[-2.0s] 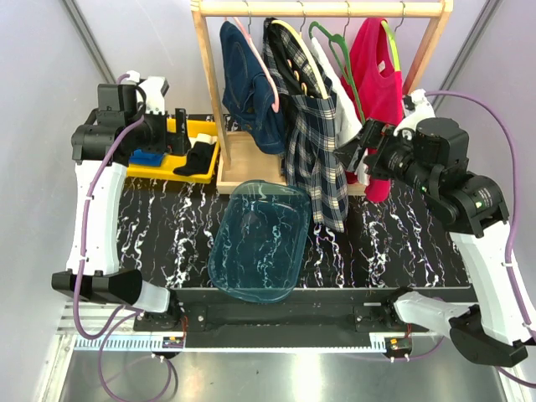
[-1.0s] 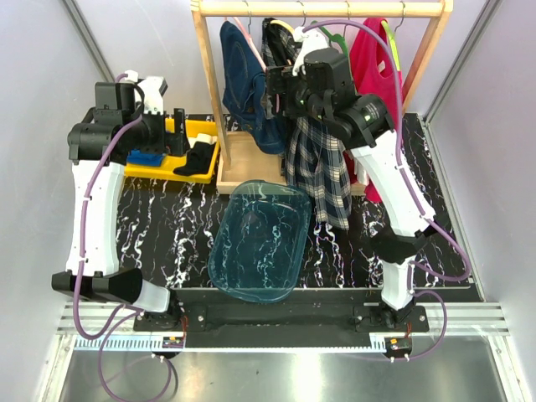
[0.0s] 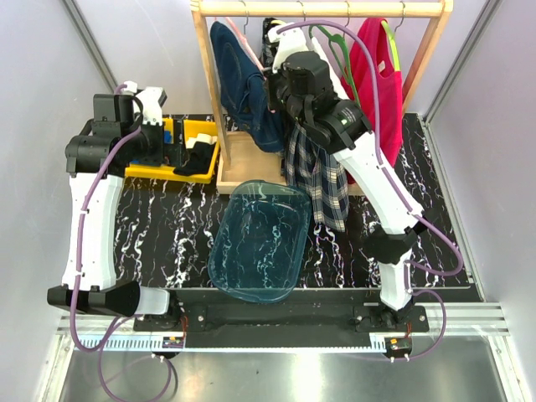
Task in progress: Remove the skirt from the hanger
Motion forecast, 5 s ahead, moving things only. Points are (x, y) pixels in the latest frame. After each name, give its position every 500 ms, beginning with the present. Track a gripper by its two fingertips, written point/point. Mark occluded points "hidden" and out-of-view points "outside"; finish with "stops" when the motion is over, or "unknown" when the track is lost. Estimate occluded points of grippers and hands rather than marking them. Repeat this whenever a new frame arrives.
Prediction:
blue denim skirt: (249, 89) (255, 90) (259, 95) (261, 96) (263, 96) (260, 93) (260, 94) (259, 88) (246, 83) (254, 85) (257, 79)
pink hanger: (252, 59) (260, 60) (263, 60) (265, 60) (265, 62) (261, 63) (260, 63) (256, 59) (256, 57) (261, 57) (265, 50)
robot's left gripper: (155, 153)/(188, 156) (155, 154)/(188, 158) (155, 155)/(187, 159) (152, 155)/(185, 158) (152, 155)/(184, 158) (153, 154)/(185, 157) (153, 155)/(186, 158) (156, 163)/(187, 166) (152, 165)/(185, 169) (155, 163)/(187, 165) (155, 160)/(187, 163)
robot's right gripper: (267, 85)/(267, 85) (276, 84)/(276, 84) (280, 75)/(280, 75) (278, 66)/(278, 66) (281, 66)/(281, 66) (266, 89)/(298, 80) (263, 47)/(296, 42) (245, 59)/(265, 54) (258, 52)/(258, 52) (262, 52)/(262, 52) (268, 40)/(268, 40)

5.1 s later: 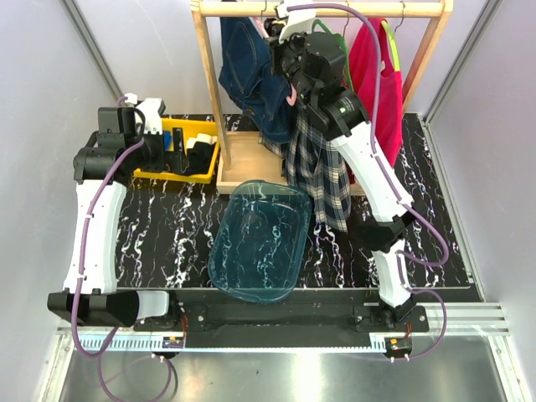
blue denim skirt: (257, 77) (270, 127) (281, 141) (268, 152) (267, 150) (267, 148) (269, 147) (266, 145) (258, 144) (267, 176) (237, 220)
pink hanger: (266, 49) (273, 95) (290, 107) (285, 112) (288, 112) (288, 112) (292, 109) (300, 113) (312, 125) (453, 110) (427, 107)
clear teal plastic bin: (260, 241) (260, 241) (260, 241) (260, 241) (260, 241) (260, 241) (260, 241) (260, 241) (260, 241) (260, 241) (246, 239)
robot's left gripper: (156, 160)/(188, 163) (159, 143)/(191, 146) (193, 159)/(212, 167) (198, 148)/(204, 154) (205, 147)/(209, 157) (208, 144)/(211, 155) (232, 157)/(230, 165) (208, 154)/(208, 154) (173, 146)/(173, 146) (175, 150)/(175, 150) (233, 169)/(233, 169)
robot's right gripper: (269, 39)/(269, 39) (293, 97)/(293, 97) (305, 102)/(305, 102) (307, 99)/(307, 99) (316, 101)/(316, 101) (313, 105)/(313, 105) (325, 105)/(325, 105) (335, 103)/(335, 103) (340, 114)/(340, 114) (476, 115)/(476, 115) (444, 116)/(444, 116)

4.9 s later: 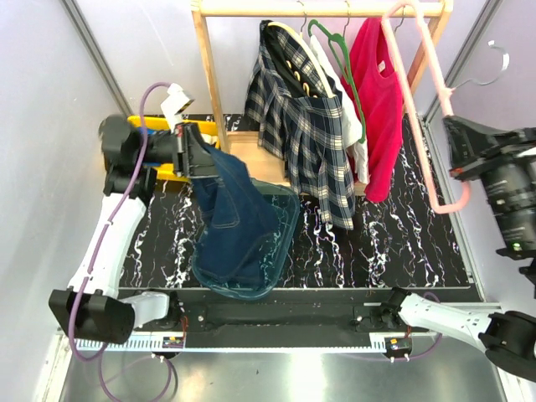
blue denim skirt: (234, 219) (263, 233) (260, 245) (252, 250) (251, 252) (251, 252) (251, 252) (253, 249) stops
pink hanger: (427, 107) (425, 110) (390, 115) (290, 167) (205, 208) (168, 212) (162, 216) (158, 221) stops
robot's left gripper: (232, 170)/(231, 171) (245, 202)/(245, 203) (225, 169)/(239, 184) (179, 160)/(207, 183) (162, 145)/(191, 158) (169, 144)/(194, 154) (164, 141)/(191, 155) (165, 140)/(191, 153) (169, 150)/(194, 162) (173, 160)/(197, 171) (174, 165)/(198, 177)
robot's right gripper: (447, 115)/(447, 115) (445, 117)/(445, 117) (411, 121)/(411, 121) (296, 159)/(296, 159) (213, 204)/(213, 204) (163, 197)/(163, 197) (171, 209)/(173, 209) (176, 204)/(198, 195) (255, 94)/(290, 83) (269, 90)/(304, 76) (297, 52)/(336, 42)

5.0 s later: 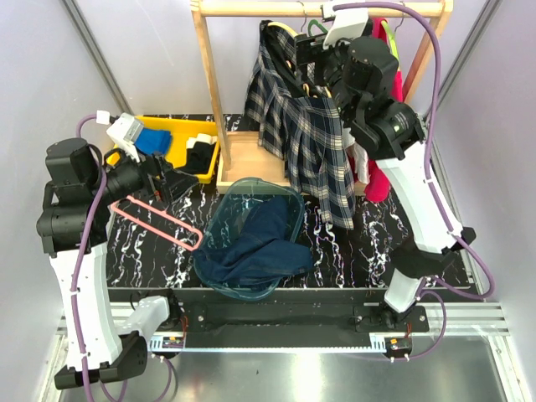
plaid skirt: (304, 124) (304, 124) (299, 122) (293, 121) (298, 126) (305, 134) (305, 200) (295, 215) (285, 217) (289, 209) (287, 212)
pale yellow wavy hanger: (300, 59) (300, 59) (298, 58) (296, 57) (302, 62) (311, 70) (314, 147) (284, 167) (268, 167) stops
robot's left gripper: (174, 165)/(198, 177) (174, 165)/(198, 177) (175, 166)/(199, 179) (177, 172)/(200, 184) (177, 171)/(200, 184) (178, 169)/(201, 181) (186, 152)/(203, 159) (215, 149)/(226, 154) (216, 154)/(228, 161) (201, 146)/(221, 154) (194, 142)/(218, 146)
robot's right gripper: (300, 52)/(339, 43) (293, 57)/(325, 52) (302, 63)/(304, 63) (299, 62)/(301, 61) (301, 47)/(303, 46) (320, 75)/(322, 74) (326, 151)/(327, 150) (285, 171)/(286, 170) (276, 164)/(278, 163) (280, 163)/(281, 161) (277, 166)/(278, 164)

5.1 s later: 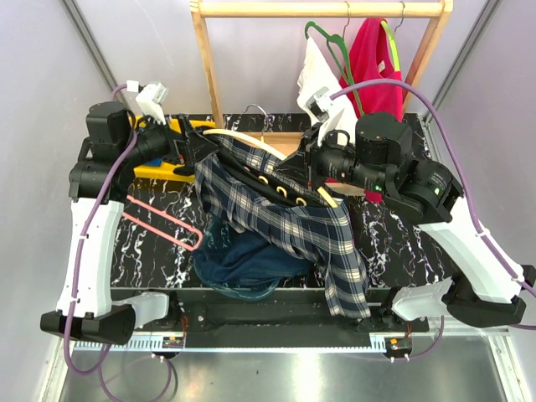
plaid skirt: (286, 213) (286, 215) (294, 227) (323, 229) (319, 232) (288, 222) (278, 203) (273, 191) (278, 197) (275, 199) (268, 204)
pale yellow wavy hanger: (271, 165) (274, 168) (294, 181) (341, 188) (327, 187) (272, 173) (260, 154) (260, 140) (267, 148) (273, 153) (282, 153)
robot's left gripper: (195, 142)/(217, 146) (206, 147)/(206, 147) (208, 153)/(208, 153) (199, 157)/(199, 157) (194, 150)/(215, 153) (212, 147)/(225, 156) (226, 162)/(242, 177) (147, 127)/(182, 130) (174, 119)/(196, 115) (195, 124)/(189, 112) (190, 128)/(187, 139)
robot's right gripper: (277, 166)/(278, 164) (280, 167)/(282, 166) (313, 192)/(315, 191) (364, 205)/(365, 204) (322, 190)/(323, 188) (300, 185)/(301, 183) (251, 160)/(253, 159) (273, 148)/(275, 147) (277, 156)/(279, 154) (281, 161)/(283, 159) (310, 158)/(310, 156)

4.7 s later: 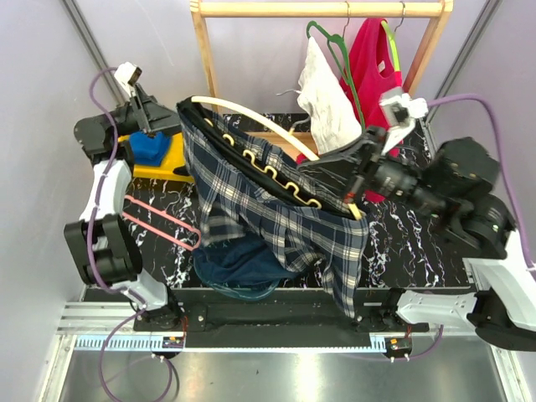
plaid skirt: (272, 199) (265, 207) (288, 205) (288, 210) (277, 210) (263, 208) (253, 216) (266, 213) (271, 217) (268, 233) (268, 247)
pale yellow wavy hanger: (278, 156) (285, 151) (298, 159) (295, 161) (290, 161) (288, 168) (289, 192) (305, 182) (410, 125) (353, 103) (307, 89)
robot's left gripper: (193, 123)/(188, 118) (188, 128)/(186, 140) (176, 121)/(173, 122) (204, 139)/(198, 155) (211, 155)/(211, 155) (198, 146)/(198, 146) (198, 138)/(198, 148) (206, 138)/(206, 138) (193, 142)/(193, 142) (216, 156)/(216, 156) (227, 184)/(227, 184)
robot's right gripper: (299, 163)/(300, 162) (308, 158)/(309, 157) (330, 169)/(330, 168) (318, 172)/(319, 170) (319, 168)/(320, 167) (315, 183)/(316, 181) (305, 218)/(306, 217) (316, 211)/(317, 210) (396, 192)/(397, 190) (399, 175)/(400, 173) (290, 130)/(292, 128)

